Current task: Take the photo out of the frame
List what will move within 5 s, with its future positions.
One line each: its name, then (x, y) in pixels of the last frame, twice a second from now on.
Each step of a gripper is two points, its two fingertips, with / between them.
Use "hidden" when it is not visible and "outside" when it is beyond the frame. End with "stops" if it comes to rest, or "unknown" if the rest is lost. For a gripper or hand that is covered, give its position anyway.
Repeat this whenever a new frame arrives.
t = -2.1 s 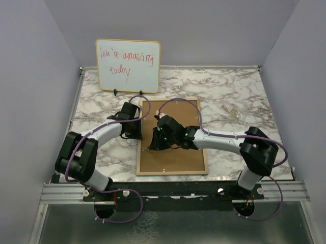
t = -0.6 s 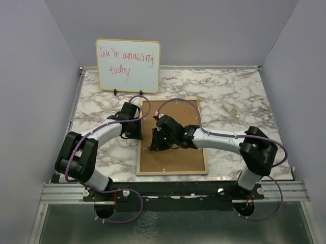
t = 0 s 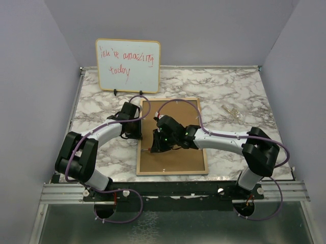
red-handled screwdriver: (152, 149) (152, 149) (151, 146) (151, 143) (151, 142) (152, 145) (151, 145) stops
robot's right gripper: (152, 152)/(154, 151) (152, 152)/(154, 152) (148, 147)/(150, 147) (150, 146)/(152, 146) (149, 144)/(151, 144) (150, 147)/(153, 147) (148, 147)/(151, 147) stops

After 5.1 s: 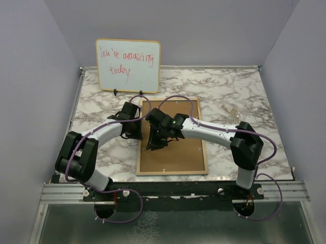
wooden picture frame: (172, 136) (172, 136) (172, 136) (172, 136) (172, 136) (172, 136) (172, 136) (172, 136) (172, 136) (173, 138) (176, 142)
red-handled screwdriver: (150, 147) (150, 147) (150, 148) (150, 148) (151, 149) (151, 149) (153, 150) (154, 150) (156, 150) (171, 146) (182, 143)
robot's left gripper: (139, 138)/(141, 138) (139, 138)/(141, 138) (139, 138)/(141, 138) (139, 138)/(141, 138) (139, 138)/(141, 138) (139, 138)/(141, 138) (139, 138)/(141, 138) (139, 138)/(141, 138) (139, 138)/(141, 138) (140, 138)/(142, 138) (147, 148)/(149, 148)
robot's right gripper: (148, 150)/(151, 150) (148, 150)/(151, 150) (148, 150)/(151, 151) (149, 151)/(152, 151) (150, 152)/(153, 152) (150, 152)/(153, 152) (155, 152)/(158, 152) (153, 152)/(156, 152) (153, 152)/(156, 152) (172, 149)/(175, 149) (179, 144)/(182, 144)

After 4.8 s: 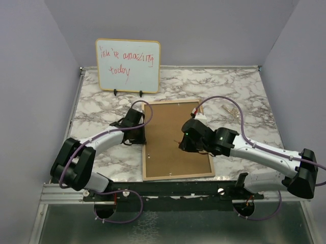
wooden picture frame: (175, 140) (178, 145) stops
red-handled screwdriver: (183, 144) (180, 142) (180, 140) (175, 147) (170, 150) (168, 150) (167, 149) (166, 148) (167, 146) (168, 146) (169, 144)
robot's left gripper: (144, 142)/(146, 142) (145, 149)/(151, 148) (143, 137)/(155, 137) (157, 125)/(163, 132) (168, 143)/(168, 151) (166, 151)/(166, 153) (166, 152)/(166, 152) (166, 152)/(166, 152) (167, 151)/(167, 151) (167, 150)/(167, 150) (154, 127)/(162, 132)
robot's right gripper: (181, 146)/(184, 147) (178, 143)/(181, 143) (178, 146)/(180, 146) (179, 151)/(180, 150) (177, 153)/(177, 152) (174, 152)/(174, 151) (173, 150)/(173, 149) (173, 147)/(175, 142) (174, 148)/(174, 145) (175, 147)/(175, 146) (177, 143)/(178, 142)

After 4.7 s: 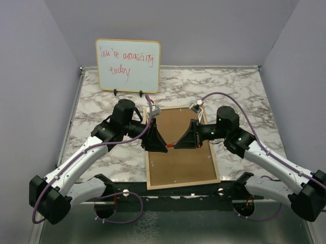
red-handled screwdriver: (168, 146) (170, 143) (171, 139) (171, 136) (167, 134) (163, 129) (160, 125) stops
robot's left gripper: (167, 146)/(168, 150) (136, 121)/(148, 121) (130, 123)/(142, 121) (132, 123)/(143, 122) (138, 118)/(149, 116) (144, 119)/(150, 119) (145, 119)/(147, 119) stops
robot's right gripper: (175, 147)/(175, 146) (179, 142)/(181, 142) (178, 142)/(180, 142) (170, 136)/(172, 137) (166, 135)/(168, 135) (162, 129)/(164, 129) (158, 127)/(161, 128) (157, 124)/(159, 125) (157, 125)/(159, 125) stops

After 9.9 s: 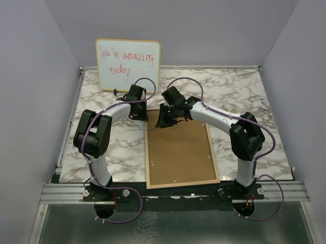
red-handled screwdriver: (158, 126) (158, 124) (157, 124) (158, 126) (158, 127) (159, 130) (160, 132) (159, 132) (158, 131) (158, 130) (157, 128)
robot's right gripper: (157, 127)/(160, 128) (156, 124)/(158, 124) (156, 127)/(158, 127) (156, 128)/(158, 128) (156, 129)/(158, 129) (157, 132)/(159, 132) (159, 135)/(161, 135) (158, 135)/(160, 135) (156, 133)/(158, 134) (156, 131)/(158, 131) (157, 129)/(159, 129)

